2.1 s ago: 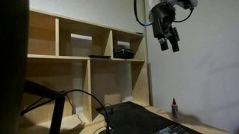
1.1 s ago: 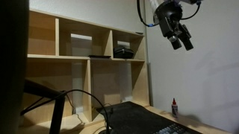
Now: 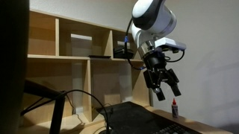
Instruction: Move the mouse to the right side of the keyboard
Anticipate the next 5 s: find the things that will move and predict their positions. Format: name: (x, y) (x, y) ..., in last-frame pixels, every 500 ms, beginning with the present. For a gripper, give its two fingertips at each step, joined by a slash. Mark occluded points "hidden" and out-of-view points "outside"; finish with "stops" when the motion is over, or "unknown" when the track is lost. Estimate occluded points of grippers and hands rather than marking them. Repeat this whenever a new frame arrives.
gripper: (177, 96)/(163, 100) (159, 96)/(145, 97) (156, 96)/(142, 97) (144, 128)/outside (141, 132)/outside outside outside outside outside outside outside

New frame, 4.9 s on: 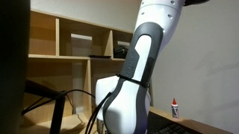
black wired computer mouse: hidden hidden hidden (150, 115) (163, 102) (176, 103) (195, 103) (196, 110) (195, 116) (196, 118) (197, 119)
gripper: outside outside outside (141, 122)/(131, 128) (165, 102)/(155, 104) (179, 102)/(168, 104) (200, 103)/(188, 103) (199, 109)/(188, 110) (199, 116)/(188, 117) (201, 118)/(192, 121) (203, 118)/(192, 120)

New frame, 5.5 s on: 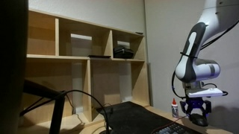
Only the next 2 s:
black wired computer mouse: (198, 120) (196, 119) (195, 118) (200, 121) (201, 127)
gripper: (204, 120)/(191, 120) (204, 120)/(191, 121) (199, 113)/(190, 115) (202, 118)/(194, 121) (205, 125)/(194, 127)

